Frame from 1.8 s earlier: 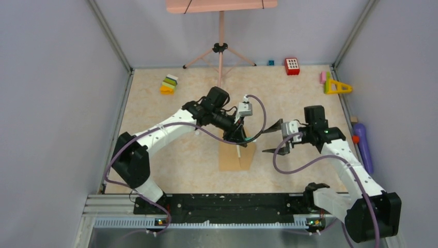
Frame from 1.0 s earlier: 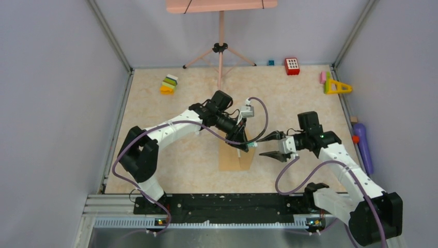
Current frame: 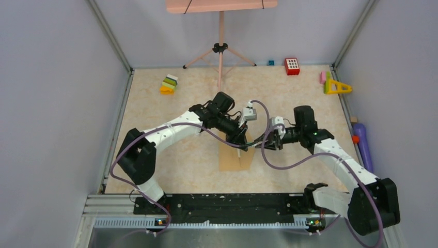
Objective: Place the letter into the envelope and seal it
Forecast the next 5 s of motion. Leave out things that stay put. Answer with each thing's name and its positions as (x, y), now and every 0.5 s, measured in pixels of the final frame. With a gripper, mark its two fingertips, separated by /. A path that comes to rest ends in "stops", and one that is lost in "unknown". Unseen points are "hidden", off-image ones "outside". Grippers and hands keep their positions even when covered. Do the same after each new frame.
green and white glue stick: (250, 145) (249, 142) (247, 139) (246, 138) (247, 141) (248, 145) (248, 145) (246, 141) (245, 136) (245, 138) (246, 140)
robot's left gripper: (247, 146)/(247, 148) (244, 139)/(244, 142) (243, 138)/(244, 141) (243, 138)/(244, 141) (244, 139)/(245, 142) (246, 144)/(246, 147) (246, 150)/(245, 152) (244, 149)/(244, 151) (242, 138)/(242, 141) (241, 134)/(242, 138) (243, 141)/(243, 144)
robot's right gripper: (254, 146)/(254, 142) (250, 136)/(249, 134) (260, 140)/(257, 132) (263, 135)/(268, 114) (261, 142)/(261, 125) (254, 149)/(252, 136) (254, 150)/(253, 145) (252, 148)/(251, 144) (250, 136)/(250, 133) (249, 136)/(250, 130) (255, 145)/(253, 129)

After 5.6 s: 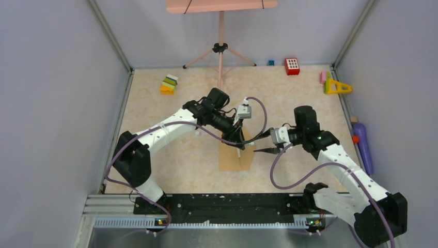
green and white glue stick: (247, 143) (247, 143) (246, 140) (245, 136) (246, 135) (246, 140) (247, 141) (246, 138) (244, 134) (246, 137) (247, 143)
robot's left gripper: (245, 145)/(245, 148) (245, 145)/(245, 148) (243, 142)/(243, 145) (241, 136)/(242, 139) (243, 137)/(244, 140) (245, 144)/(245, 147) (245, 145)/(245, 148) (242, 138)/(242, 141) (241, 134)/(242, 138) (243, 140)/(244, 144) (245, 145)/(245, 148)
robot's right gripper: (253, 150)/(251, 141) (252, 147)/(251, 141) (250, 142)/(249, 139) (248, 136)/(248, 132) (256, 142)/(255, 126) (255, 148)/(253, 136) (252, 143)/(252, 140) (249, 138)/(249, 135) (251, 136)/(250, 134) (257, 142)/(257, 124) (252, 145)/(251, 133)

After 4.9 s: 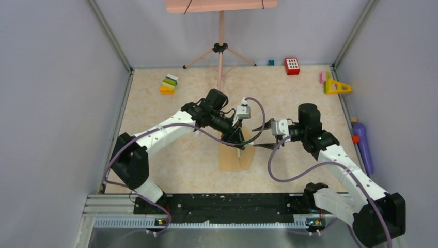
robot's left gripper: (245, 145)/(245, 148) (245, 145)/(245, 148) (242, 139)/(243, 143) (242, 135)/(242, 138) (245, 142)/(245, 145) (246, 145)/(246, 148) (247, 146)/(246, 148) (246, 146)/(246, 149) (246, 147)/(246, 149) (232, 118)/(235, 133) (225, 131)/(226, 132)
robot's right gripper: (253, 144)/(252, 132) (252, 144)/(252, 140) (249, 139)/(249, 136) (249, 136)/(249, 133) (253, 146)/(252, 130) (248, 148)/(247, 137) (248, 148)/(247, 140) (247, 148)/(246, 142) (247, 147)/(246, 143) (248, 147)/(248, 143) (248, 141)/(248, 137)

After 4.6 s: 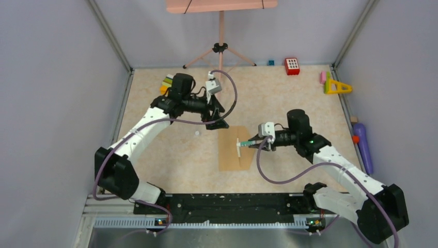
robot's left gripper: (225, 112)/(229, 126) (226, 132)/(226, 132) (228, 132)/(228, 132) (231, 138)/(231, 138) (231, 139)/(231, 139) stops
robot's right gripper: (248, 145)/(248, 141) (248, 142)/(248, 138) (243, 148)/(242, 144) (240, 145)/(239, 141) (238, 148)/(236, 145) (236, 142)/(235, 139) (240, 147)/(239, 144) (240, 144)/(239, 141) (241, 142)/(240, 139) (240, 147)/(239, 144) (239, 152)/(238, 149)

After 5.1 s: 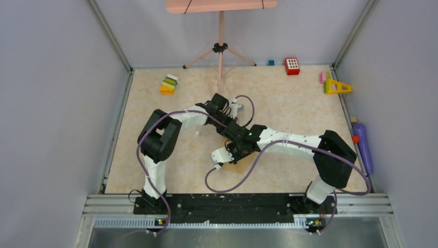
robot's left gripper: (234, 140)/(234, 140) (235, 140)/(235, 140) (235, 140)/(235, 140) (235, 140)/(235, 140) (235, 140)/(235, 140) (233, 138)/(236, 141) (228, 125)/(236, 132) (239, 134)/(240, 140) (242, 142)/(241, 147) (242, 147)/(241, 149) (241, 148)/(241, 149)
robot's right gripper: (239, 154)/(238, 150) (240, 154)/(238, 151) (241, 151)/(239, 148) (243, 147)/(242, 144) (245, 143)/(244, 140) (245, 142)/(244, 138) (247, 142)/(246, 138) (245, 151)/(244, 147) (244, 147)/(243, 144) stops

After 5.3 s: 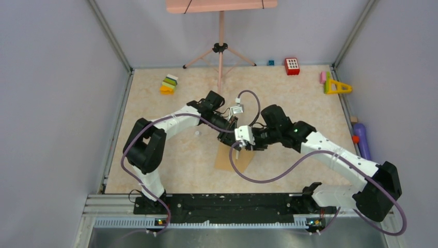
green and white glue stick: (242, 144) (243, 142) (242, 140) (242, 138) (242, 137) (242, 137) (242, 136) (242, 136) (242, 134) (241, 137) (239, 142)
robot's left gripper: (242, 148)/(241, 149) (242, 145)/(241, 146) (240, 141)/(240, 143) (240, 141)/(240, 142) (240, 140)/(240, 141) (240, 140)/(240, 141) (240, 140)/(240, 141) (240, 140)/(240, 141) (236, 132)/(238, 139) (227, 130)/(228, 132) (227, 136)/(227, 136)
robot's right gripper: (245, 147)/(244, 140) (249, 136)/(249, 126) (245, 136)/(246, 130) (242, 135)/(243, 131) (241, 137)/(241, 133) (240, 139)/(241, 135) (240, 139)/(240, 137) (239, 138)/(239, 136) (240, 137)/(240, 135) (244, 132)/(245, 129) (239, 143)/(239, 139)

